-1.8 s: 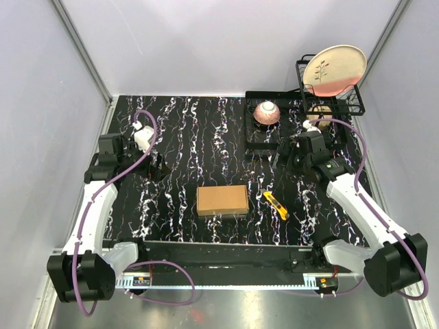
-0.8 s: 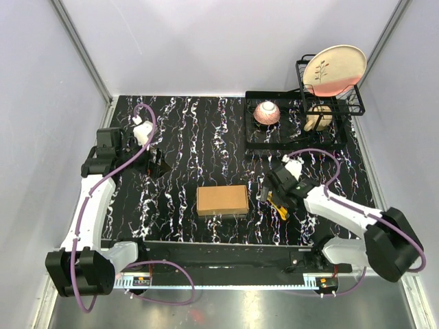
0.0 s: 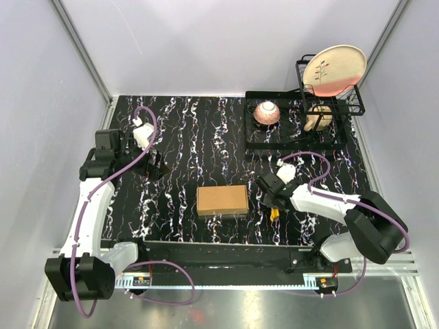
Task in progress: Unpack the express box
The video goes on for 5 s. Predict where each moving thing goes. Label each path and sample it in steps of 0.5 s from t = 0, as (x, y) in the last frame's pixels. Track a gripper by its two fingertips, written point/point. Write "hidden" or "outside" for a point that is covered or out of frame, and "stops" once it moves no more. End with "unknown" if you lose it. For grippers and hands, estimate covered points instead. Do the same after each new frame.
yellow utility knife: (273, 206) (265, 204) (244, 203) (223, 203) (211, 204) (208, 200) (205, 196) (205, 193) hidden hidden (208, 174)
left gripper: (171, 170)/(154, 180) (169, 172)/(154, 182) (173, 170)/(168, 188) (178, 168)/(181, 193) (190, 168)/(187, 190) (195, 173)/(187, 193) (201, 179)/(187, 197) (202, 185)/(188, 196) (200, 189)/(190, 195) (199, 191)/(194, 195) (199, 175)/(198, 180)
right gripper: (268, 205)/(276, 205) (261, 203)/(268, 205) (241, 203)/(247, 202) (221, 204)/(226, 200) (211, 206)/(214, 202) (209, 203)/(212, 198) (207, 199)/(209, 194) (208, 196)/(210, 191) (208, 195)/(210, 191) (209, 198)/(212, 191) (211, 190)/(224, 174)

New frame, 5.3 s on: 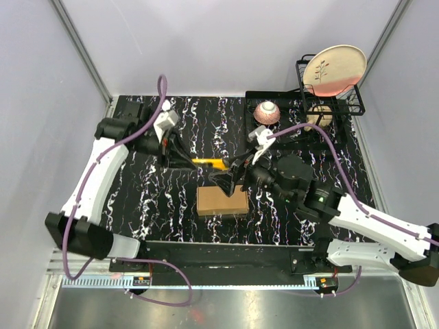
yellow utility knife: (209, 162) (207, 160) (206, 163) (215, 161) (224, 160) (243, 165) (263, 170) stops
left gripper: (195, 163)/(195, 168) (195, 160)/(194, 165) (195, 164)/(194, 169) (195, 160)/(192, 175) (196, 157)/(191, 180) (198, 171)/(188, 193) (200, 186)/(185, 207) (206, 186)/(198, 212) (212, 184)/(208, 215) (215, 182)/(211, 214) (218, 184)/(213, 212)
right gripper: (210, 178)/(226, 161) (204, 176)/(222, 162) (201, 171)/(216, 163) (214, 168)/(222, 161) (227, 165)/(229, 160) (244, 169)/(247, 164) (262, 173)/(265, 169) stops

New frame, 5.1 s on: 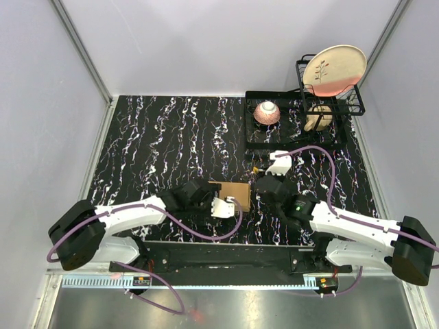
yellow utility knife: (263, 173) hidden (236, 167) (234, 170) (229, 172) (238, 167) (248, 160) (238, 162) (229, 163) (227, 168) (227, 171)
left gripper: (218, 184)/(213, 212) (219, 182)/(214, 211) (215, 185)/(210, 211) (213, 183)/(209, 211) (214, 182)/(210, 212) (212, 180)/(206, 206) (209, 178)/(201, 199) (211, 178)/(203, 204) (213, 179)/(205, 208) (217, 181)/(209, 209) (224, 182)/(215, 209)
right gripper: (263, 175)/(265, 171) (241, 170)/(244, 166) (234, 170)/(237, 166) (234, 172)/(235, 168) (232, 173)/(231, 168) (241, 169)/(240, 163) (251, 163)/(250, 158) (243, 163)/(242, 158) (235, 163)/(234, 158) (232, 169)/(230, 164) (230, 171)/(229, 167)

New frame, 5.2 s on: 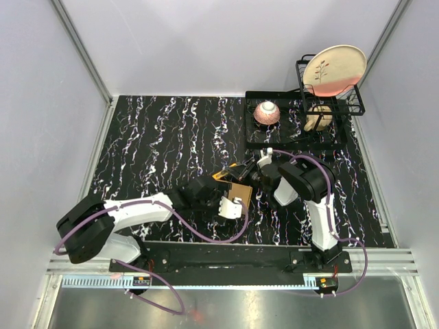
brown cardboard box: (227, 195) (225, 197) (224, 199) (220, 203) (217, 208) (216, 210) (219, 209) (224, 207) (224, 207) (227, 206) (228, 205)
yellow utility knife: (226, 171) (228, 172) (230, 172) (227, 175) (221, 179) (222, 177) (225, 173) (225, 172) (226, 176) stops
left gripper: (226, 183)/(217, 209) (228, 183)/(219, 211) (231, 184)/(221, 214) (234, 172)/(226, 205) (239, 153)/(235, 190) (231, 167)/(225, 199) (222, 191)/(212, 216) (226, 192)/(215, 219) (228, 196)/(215, 221) (230, 192)/(220, 220) (233, 191)/(224, 220)

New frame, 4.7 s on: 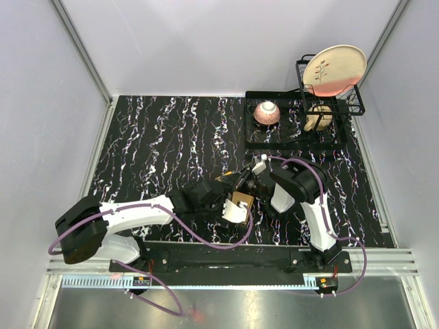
yellow utility knife: (228, 175) (228, 175) (229, 175) hidden hidden hidden hidden (231, 169) (256, 154) (268, 170) (275, 200)
left gripper: (232, 191)/(223, 219) (233, 191)/(224, 220) (235, 190)/(227, 220) (236, 189)/(229, 217) (239, 178)/(233, 209) (244, 156)/(240, 194) (244, 145)/(240, 190) (211, 117)/(211, 161) (219, 151)/(205, 186) (221, 155)/(203, 181) (208, 133)/(195, 160)
right gripper: (228, 178)/(227, 174) (229, 178)/(228, 174) (230, 178)/(230, 174) (230, 178)/(230, 173) (230, 178)/(230, 173) (231, 179)/(230, 174) (232, 181)/(231, 177) (232, 173)/(232, 168) (255, 156)/(257, 151) (267, 172)/(268, 167) (274, 202)/(273, 197)

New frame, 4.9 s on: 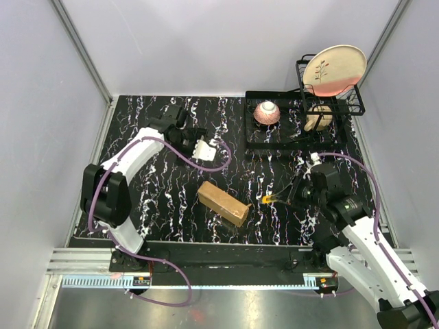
yellow utility knife: (276, 199) (269, 212) (263, 211) (260, 204) (259, 197) (268, 189) (271, 176) (271, 175) (270, 174) (268, 173) (262, 169)
left gripper: (207, 131)/(195, 158) (213, 150)/(199, 177) (212, 159)/(199, 187) (208, 172)/(195, 195) (206, 176)/(192, 197) (185, 156)/(166, 187) (180, 183)/(186, 207) (184, 191)/(189, 212) (197, 194)/(197, 209) (205, 201)/(197, 213) (205, 204)/(195, 215)
right gripper: (274, 201)/(274, 196) (270, 214)/(269, 209) (265, 212)/(263, 208) (262, 206)/(260, 202) (261, 198)/(259, 194) (268, 191)/(266, 187) (271, 178)/(269, 174) (272, 177)/(270, 172) (271, 176)/(269, 172) (269, 176)/(267, 171) (263, 171)/(261, 166)

